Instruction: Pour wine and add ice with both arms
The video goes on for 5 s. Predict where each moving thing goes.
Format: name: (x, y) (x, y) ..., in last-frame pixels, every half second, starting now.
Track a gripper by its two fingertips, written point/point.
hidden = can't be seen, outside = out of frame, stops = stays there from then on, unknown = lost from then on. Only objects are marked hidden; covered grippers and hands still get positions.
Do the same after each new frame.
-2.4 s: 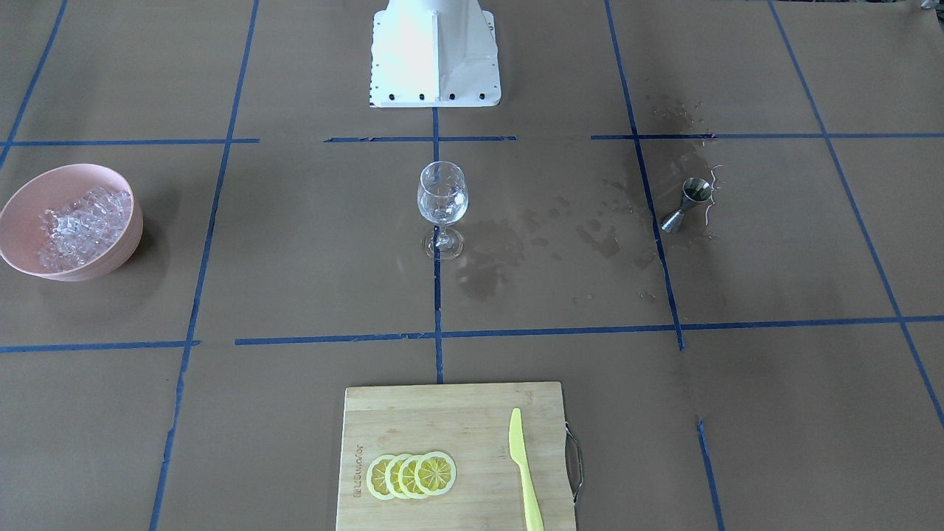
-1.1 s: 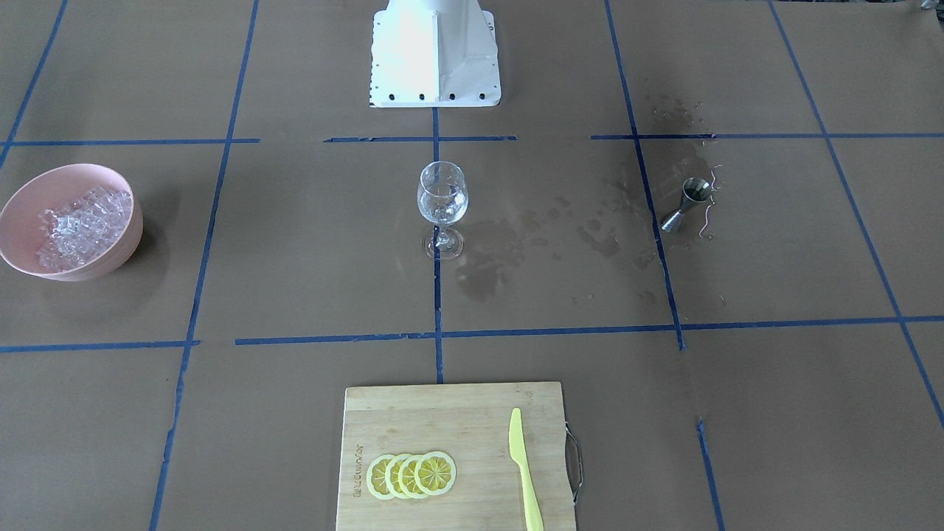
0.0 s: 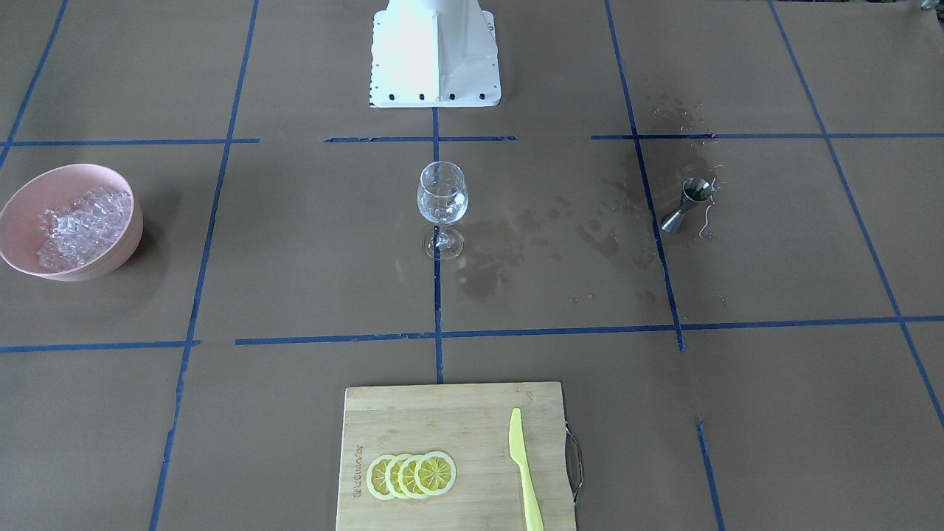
robot's left gripper: outside outside/(873, 182) (845, 216)/(782, 192) (776, 211)/(718, 197) (742, 198)/(688, 190) (731, 200)/(679, 195) (707, 211)/(658, 206) (705, 220)/(667, 216) (699, 220)/(672, 217) (696, 217)/(668, 214) (686, 217)/(676, 216)

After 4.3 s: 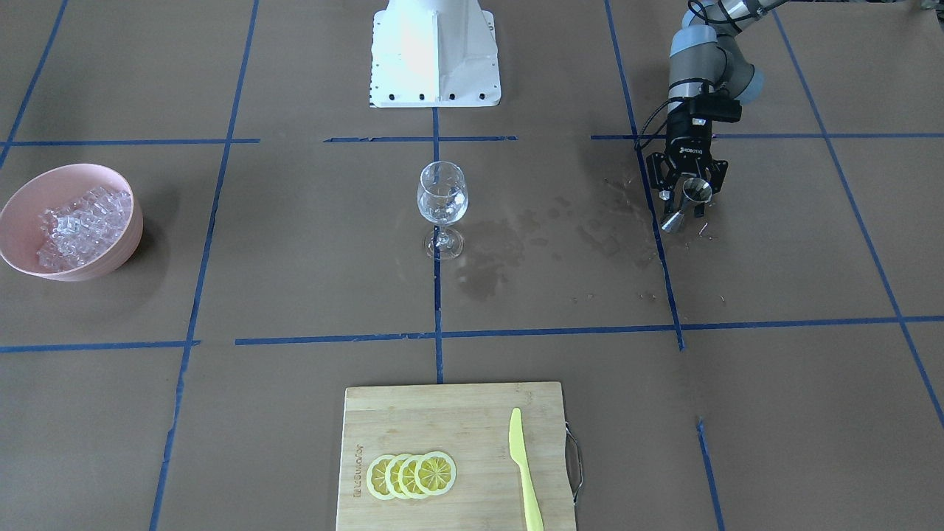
steel jigger: (686, 204) (687, 204) (689, 200) (693, 191) (661, 176) (612, 159) (562, 142) (530, 142) (509, 151) (491, 160) (493, 163)
robot's left gripper: (697, 217)/(669, 214) (693, 217)/(669, 214) (686, 216)/(676, 214) (692, 209)/(681, 207) (690, 181)/(677, 179) (639, 156)/(627, 153) (570, 146)/(561, 141) (516, 164)/(508, 157) (487, 175)/(480, 168) (501, 175)/(494, 169) (503, 170)/(497, 163)

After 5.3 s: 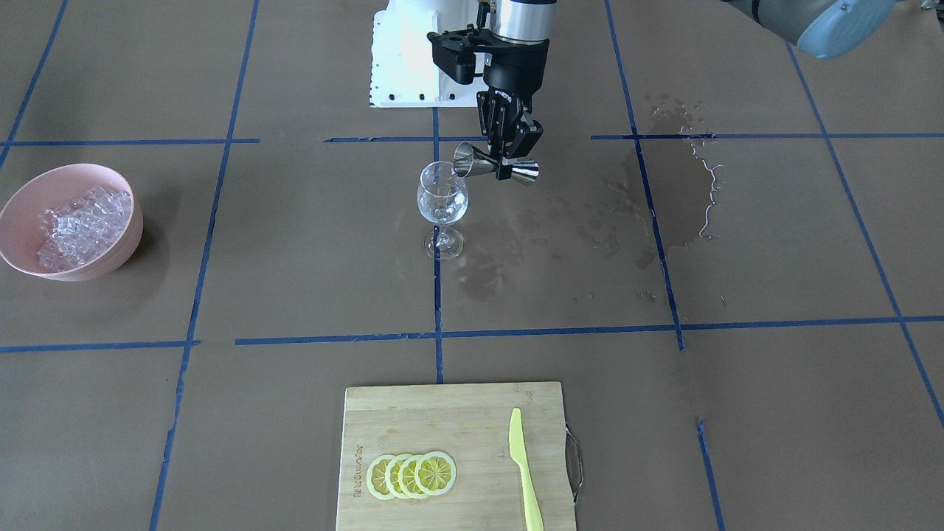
steel jigger: (494, 165) (494, 165) (496, 167) (497, 167) (498, 159) (498, 152) (508, 147) (528, 146) (557, 148) (617, 157) (716, 174)
robot's left gripper: (503, 177)/(497, 171) (501, 177)/(496, 171) (505, 175)/(502, 169) (504, 179)/(502, 174) (501, 175)/(501, 170) (501, 167)/(500, 163) (513, 159)/(510, 155) (530, 155)/(523, 151) (566, 170)/(554, 166) (616, 170)/(602, 166) (713, 193)/(699, 190)

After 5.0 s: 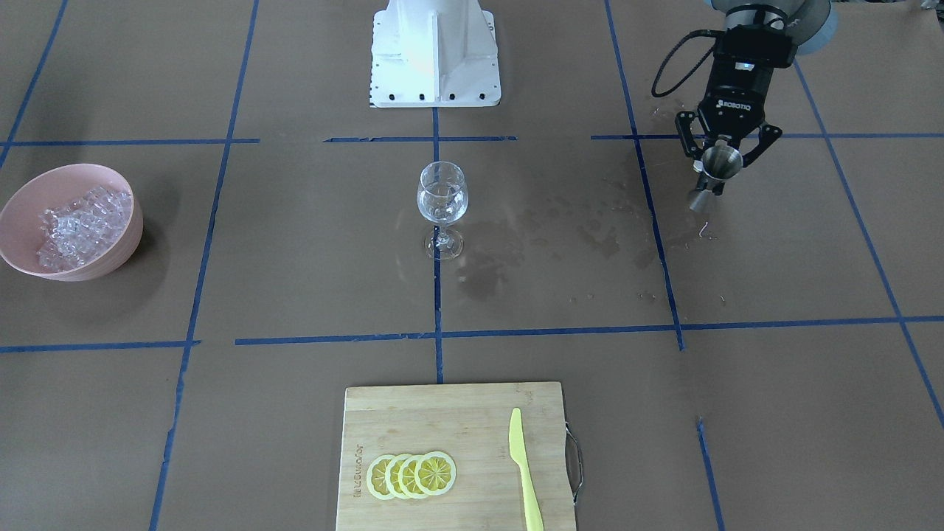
steel jigger: (715, 174) (747, 203) (733, 209) (714, 211) (700, 212) (693, 210) (687, 208) stops
robot's left gripper: (713, 193)/(698, 190) (751, 220)/(737, 218) (732, 223)/(720, 222) (707, 227)/(696, 225) (696, 225)/(685, 224) (689, 223)/(677, 221) (684, 221)/(673, 219) (683, 221)/(672, 219) (684, 221)/(673, 219) (687, 221)/(672, 219) (698, 220)/(668, 216)

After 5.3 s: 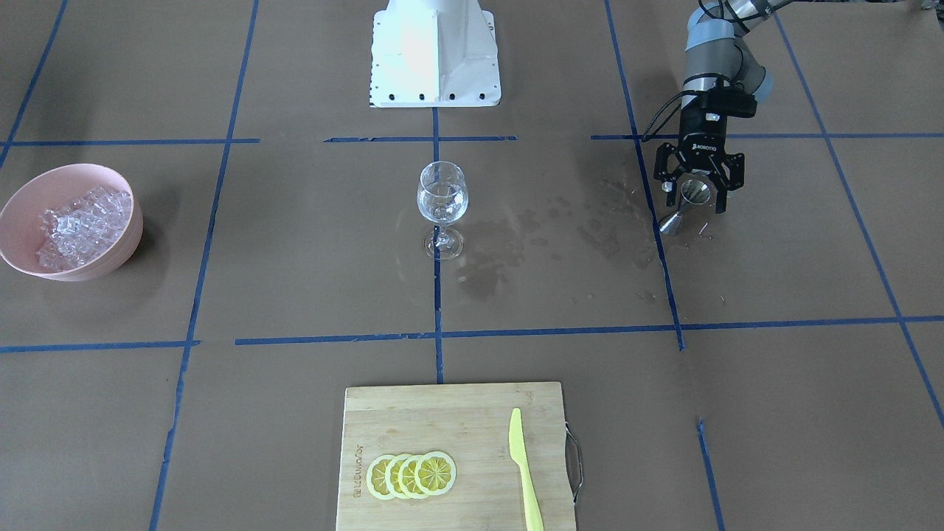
robot's left gripper: (718, 213)/(674, 207) (746, 193)/(694, 184) (745, 178)/(690, 164) (770, 209)/(710, 195) (850, 251)/(782, 240) outside/(890, 258) outside/(939, 201) outside/(918, 182) (940, 189)/(896, 188) stops
robot's right gripper: outside outside outside outside outside outside outside (18, 163)/outside (113, 204)/(51, 213) (108, 198)/(54, 209) (94, 204)/(44, 213)

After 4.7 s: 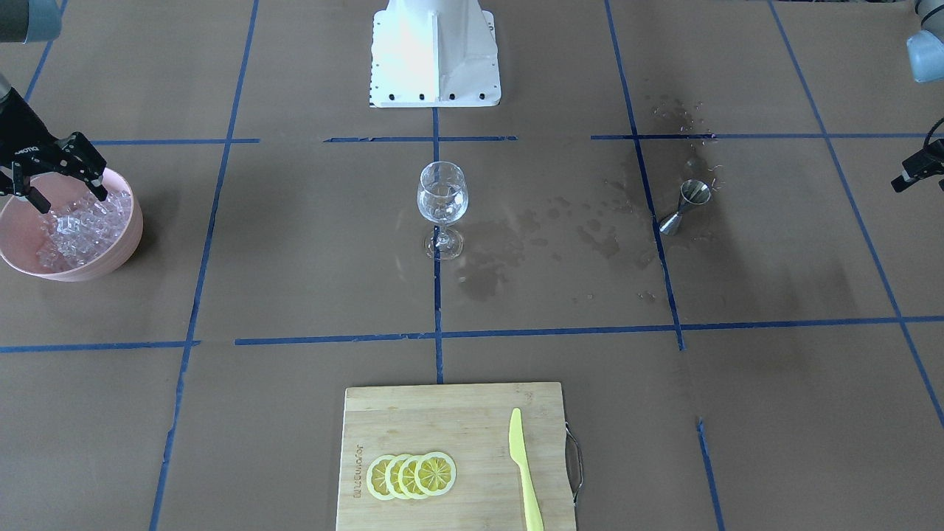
clear ice cube: (66, 227) (66, 227) (66, 227) (66, 227) (68, 223) (71, 211) (113, 212) (218, 190) (355, 151) (412, 147) (431, 159)
robot's left gripper: (940, 188)/(896, 187) (940, 188)/(896, 187) (940, 188)/(896, 187) (940, 187)/(896, 186) (940, 187)/(896, 186) outside/(905, 185) outside/(917, 176) outside outside stops
robot's right gripper: (102, 196)/(49, 207) (89, 211)/(42, 218) (82, 216)/(40, 222) (74, 220)/(54, 223) (76, 216)/(62, 218) (78, 194)/(64, 198) (108, 200)/(94, 204) (230, 190)/(214, 194) (379, 136)/(365, 140) (429, 135)/(415, 139) (443, 152)/(428, 155)

